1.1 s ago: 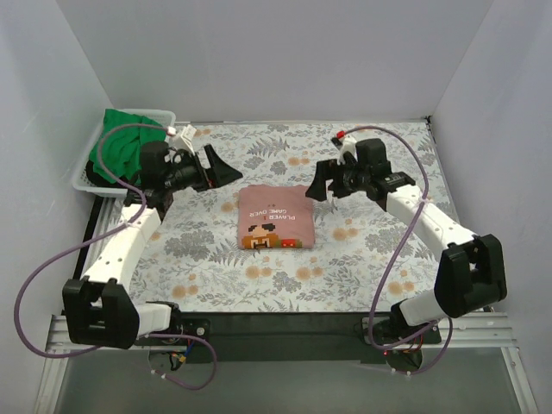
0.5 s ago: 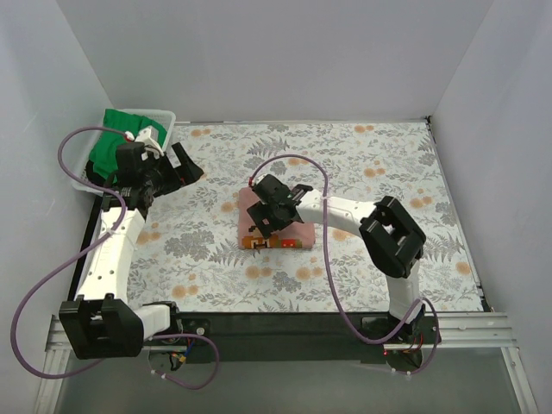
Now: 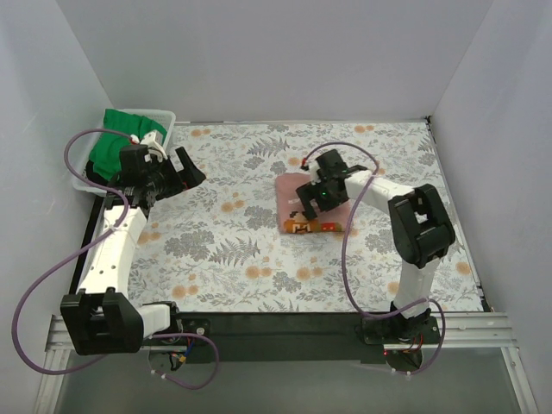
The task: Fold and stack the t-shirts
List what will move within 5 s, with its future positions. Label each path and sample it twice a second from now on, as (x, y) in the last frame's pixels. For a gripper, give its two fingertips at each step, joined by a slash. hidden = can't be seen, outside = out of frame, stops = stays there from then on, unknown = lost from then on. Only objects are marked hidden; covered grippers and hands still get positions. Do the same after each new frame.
folded pink printed t-shirt: (312, 204) (382, 190) (390, 189) (392, 189) (393, 182) (396, 161) (399, 151) (400, 145) stops
robot's left gripper: (178, 186)/(204, 175) (181, 188)/(207, 177) (182, 188)/(207, 178) (181, 188)/(207, 178) (179, 193)/(205, 183) (179, 194)/(205, 184) (179, 194)/(205, 184) (180, 195)/(206, 185) (179, 192)/(205, 182) (178, 185)/(205, 179) (183, 210)/(209, 205)
robot's right gripper: (309, 218)/(330, 207) (382, 205)/(403, 194) (393, 200)/(416, 192) (380, 224)/(406, 221) (370, 217)/(396, 217) (377, 186)/(402, 186) (385, 176)/(409, 175) (384, 170)/(408, 168) (382, 172)/(406, 170) (375, 165)/(402, 156) (361, 223)/(386, 213)

